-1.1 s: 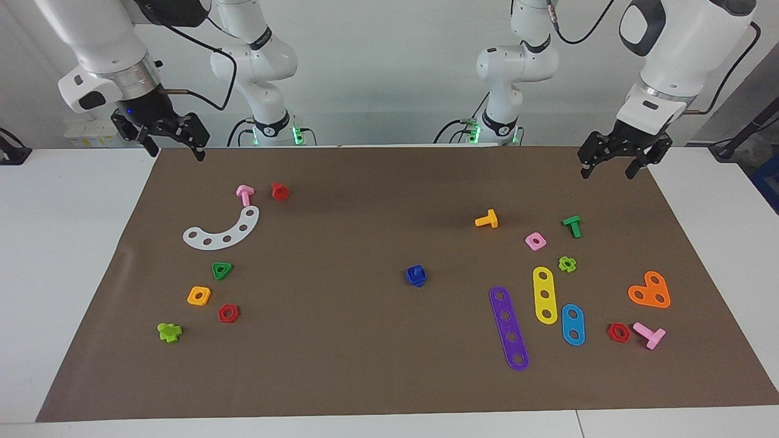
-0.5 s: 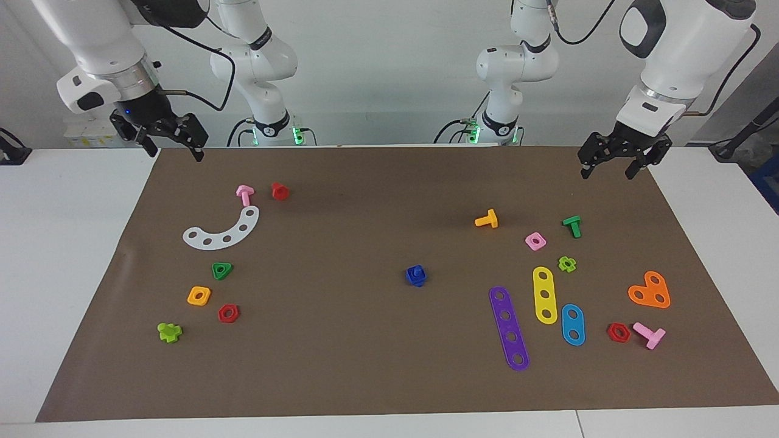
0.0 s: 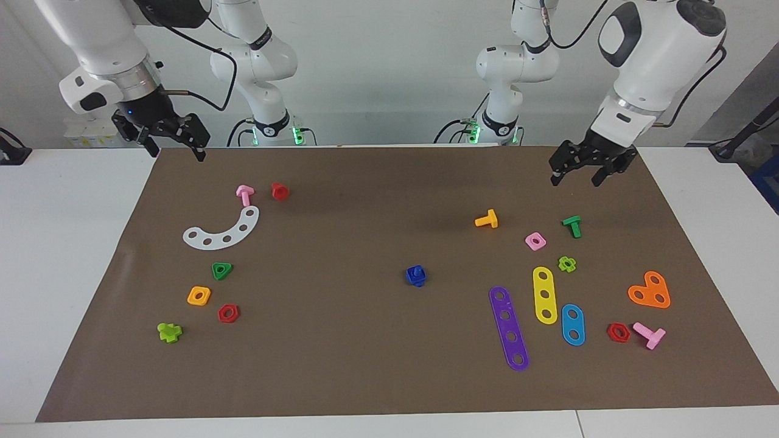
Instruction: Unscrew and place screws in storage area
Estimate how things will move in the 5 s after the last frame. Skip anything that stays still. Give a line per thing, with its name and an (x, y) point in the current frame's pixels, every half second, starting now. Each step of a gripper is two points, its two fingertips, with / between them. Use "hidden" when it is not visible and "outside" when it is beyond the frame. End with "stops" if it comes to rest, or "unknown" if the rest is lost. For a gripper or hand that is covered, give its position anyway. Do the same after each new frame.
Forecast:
blue square nut: (415, 273) (415, 273) (415, 273) (415, 273) (415, 273) (418, 272) (421, 270) (450, 274) (489, 269) (496, 264) (495, 264)
robot's left gripper: (552, 185)/(590, 184) (469, 239)/(504, 235) (418, 268)/(450, 264) (409, 278)/(439, 275) (408, 277)/(430, 275) (411, 276)/(428, 274) (413, 270)/(429, 268) (438, 275)/(454, 271) (498, 266)/(514, 264) (487, 262)/(510, 262) (514, 245)/(548, 244)
robot's right gripper: (157, 153)/(200, 157) (157, 154)/(200, 158) (157, 153)/(201, 157) (157, 153)/(200, 157) (157, 153)/(200, 157) (157, 153)/(200, 158) (157, 154)/(200, 158) (201, 177)/(245, 178) (337, 244)/(376, 247) (399, 277)/(435, 278) (408, 274)/(434, 274)

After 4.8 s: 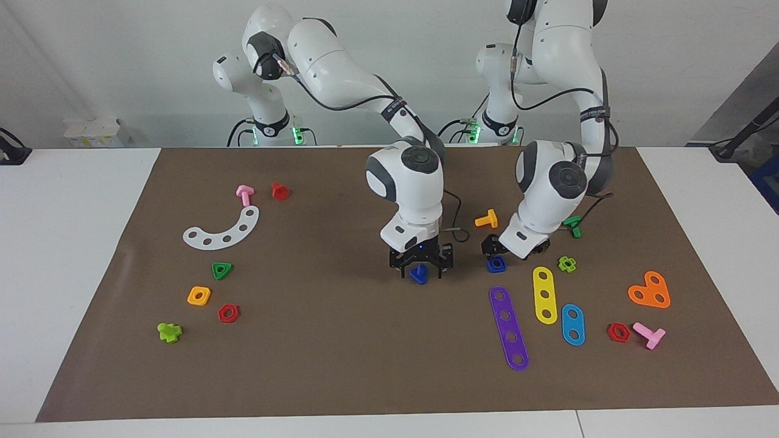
blue triangle-head screw: (419, 275) (419, 275) (419, 275) (420, 274) (387, 273) (337, 273) (283, 272) (248, 265) (247, 264) (251, 266) (253, 268)
robot's left gripper: (490, 257)/(522, 256) (553, 222)/(588, 223) (581, 185)/(620, 186) (585, 167)/(625, 168) (590, 162)/(631, 162) stops
robot's right gripper: (404, 276)/(437, 277) (412, 273)/(430, 273) (415, 274)/(426, 274) (415, 274)/(427, 274) (417, 274)/(424, 274) (367, 282)/(375, 281) (258, 269)/(266, 269) (235, 264)/(242, 264) (241, 263)/(248, 262) (233, 263)/(255, 262) (198, 229)/(239, 226)

